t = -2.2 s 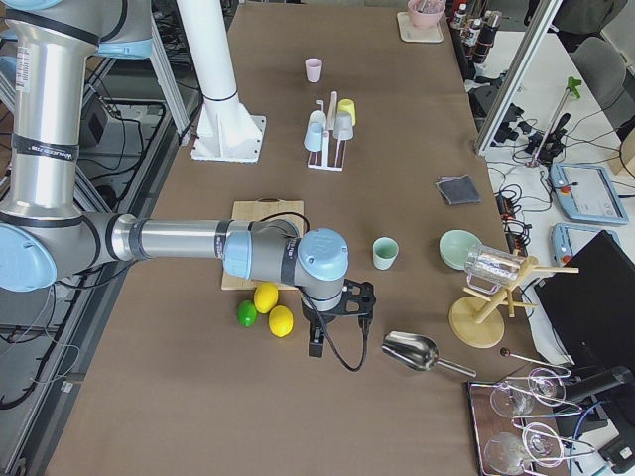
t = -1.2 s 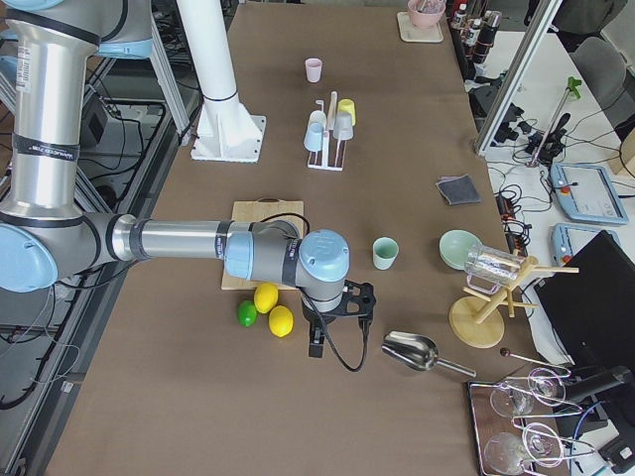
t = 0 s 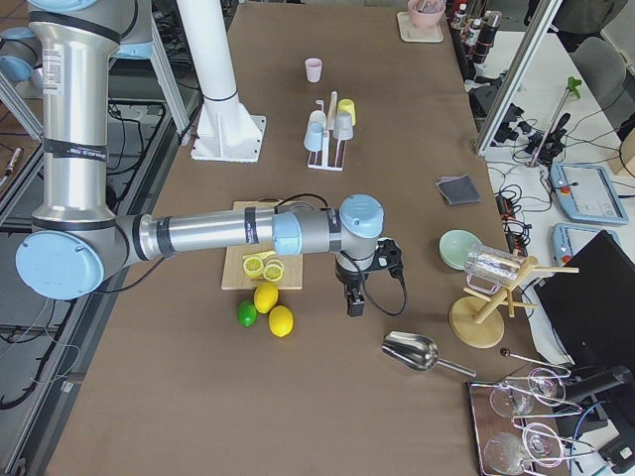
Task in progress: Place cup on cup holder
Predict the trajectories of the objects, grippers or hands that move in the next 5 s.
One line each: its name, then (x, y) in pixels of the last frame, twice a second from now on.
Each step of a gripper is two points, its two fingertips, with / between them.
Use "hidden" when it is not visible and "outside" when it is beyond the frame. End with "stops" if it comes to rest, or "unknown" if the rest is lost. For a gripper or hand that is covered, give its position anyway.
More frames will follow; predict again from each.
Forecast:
robot's left gripper: outside outside/(358, 7) (371, 5)/(362, 14) (367, 20)/(357, 28) (356, 35)/(344, 43) (344, 46)/(332, 54) (336, 49)/(323, 58) (336, 56)/(323, 65) (328, 63)/(315, 71) (325, 65)/(312, 73) (322, 68)/(309, 75)
robot's right gripper: (343, 282)/(350, 313) (363, 255)/(373, 283) (374, 230)/(386, 256) (386, 217)/(401, 239) (395, 219)/(410, 240) (398, 217)/(414, 237) (391, 224)/(409, 243) (384, 227)/(403, 245) (381, 235)/(403, 251) (376, 238)/(399, 253) (375, 241)/(398, 254)

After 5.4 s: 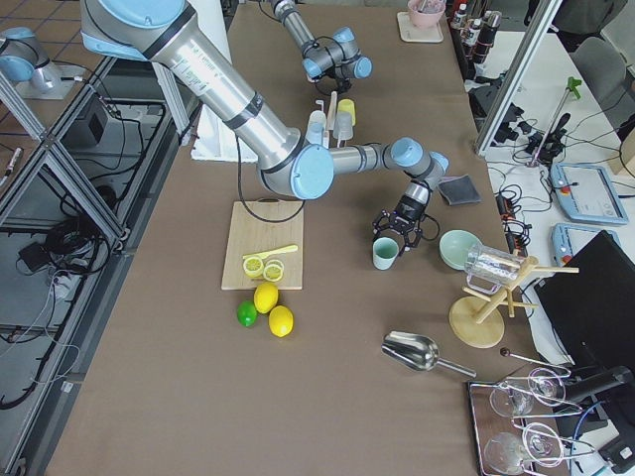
mint green cup: (385, 253) (385, 253) (384, 253) (386, 249) (393, 237) (401, 224) (407, 210) (413, 195) (417, 179) (415, 157) (413, 135)
pink cup: (314, 69) (314, 69) (314, 69) (314, 69) (314, 68) (314, 68) (316, 64) (321, 59) (326, 53) (343, 47) (359, 41)
robot's left gripper: (321, 68)/(308, 75) (320, 66)/(306, 73) (318, 65)/(305, 72) (317, 65)/(304, 72) (316, 64)/(303, 70) (315, 62)/(302, 69) (314, 62)/(302, 68) (312, 60)/(302, 65) (327, 48)/(315, 53) (351, 35)/(338, 38) (363, 35)/(350, 38)
robot's right gripper: (373, 244)/(397, 257) (372, 247)/(396, 260) (370, 248)/(394, 261) (371, 250)/(392, 261) (376, 245)/(395, 254) (387, 227)/(406, 235) (400, 216)/(420, 224) (409, 202)/(426, 211) (413, 171)/(430, 182) (411, 155)/(428, 166) (405, 135)/(422, 145)

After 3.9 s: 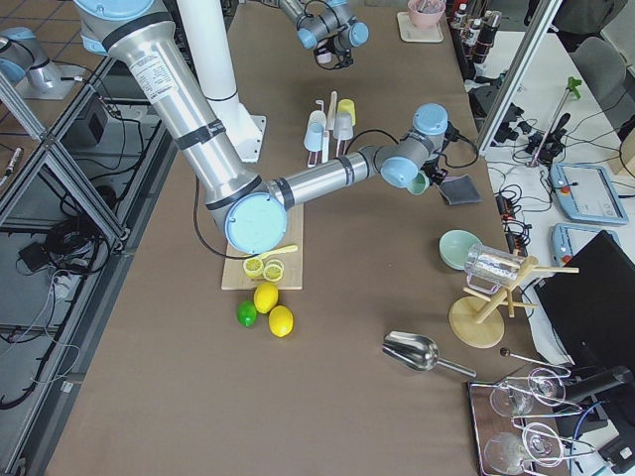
mint green cup: (418, 181) (416, 160) (414, 138) (403, 123) (386, 115) (369, 108) (360, 108) (353, 110) (346, 113) (343, 124) (340, 135)
pink cup: (324, 54) (341, 48) (357, 42) (368, 40) (374, 42) (380, 43) (381, 43) (377, 40) (372, 38) (365, 37) (358, 36)
robot's left gripper: (323, 51)/(312, 55) (348, 35)/(335, 39) (362, 35)/(348, 38) (375, 36)/(361, 40) (384, 38)/(370, 43) (386, 43)/(372, 49) (388, 44)/(374, 51) (385, 44)/(372, 52) (382, 40)/(368, 49) (378, 38)/(364, 47) (367, 40)/(353, 48)
robot's right gripper: (414, 174)/(430, 184) (411, 157)/(428, 168) (407, 137)/(424, 147) (395, 117)/(412, 128) (379, 106)/(396, 115) (359, 111)/(377, 116) (346, 106)/(364, 111) (339, 110)/(357, 115) (337, 112)/(354, 117) (334, 115)/(350, 120) (330, 117)/(348, 122)

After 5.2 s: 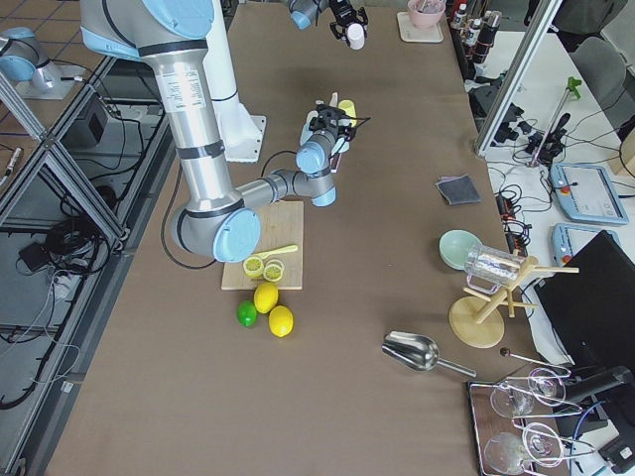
pink cup: (355, 36) (351, 36) (343, 41) (330, 54) (321, 65) (319, 75) (316, 85) (316, 92) (317, 98) (317, 105) (317, 106)
robot's left gripper: (366, 39)/(351, 47) (361, 39)/(346, 46) (343, 46)/(326, 52) (332, 59)/(315, 63) (332, 71)/(314, 75) (325, 86)/(307, 88) (324, 93)/(307, 94) (326, 96)/(309, 98) (327, 98)/(310, 100) (331, 96)/(309, 99) (333, 95)/(310, 98)
robot's right gripper: (328, 118)/(349, 124) (324, 124)/(348, 131) (336, 152)/(360, 160) (360, 188)/(382, 201) (370, 226)/(389, 246) (369, 270)/(380, 296) (358, 287)/(359, 319) (349, 286)/(345, 317) (343, 293)/(338, 324) (336, 304)/(331, 338) (333, 307)/(328, 341)

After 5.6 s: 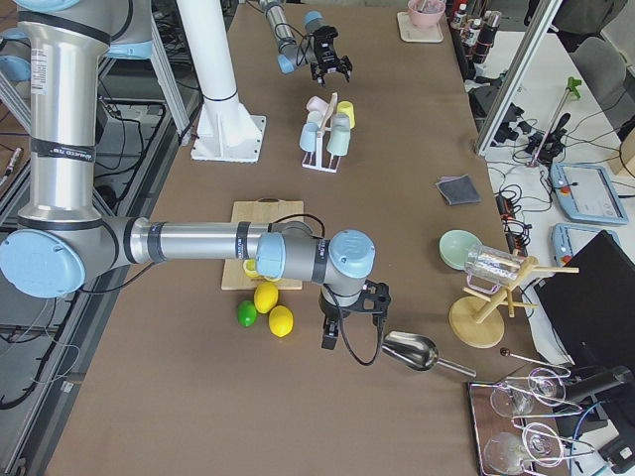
robot's left gripper: (347, 84)/(324, 89) (362, 76)/(342, 84) (378, 73)/(360, 84) (381, 65)/(367, 79) (385, 50)/(373, 65) (385, 35)/(376, 48) (381, 11)/(377, 22) outside/(370, 7) outside outside outside

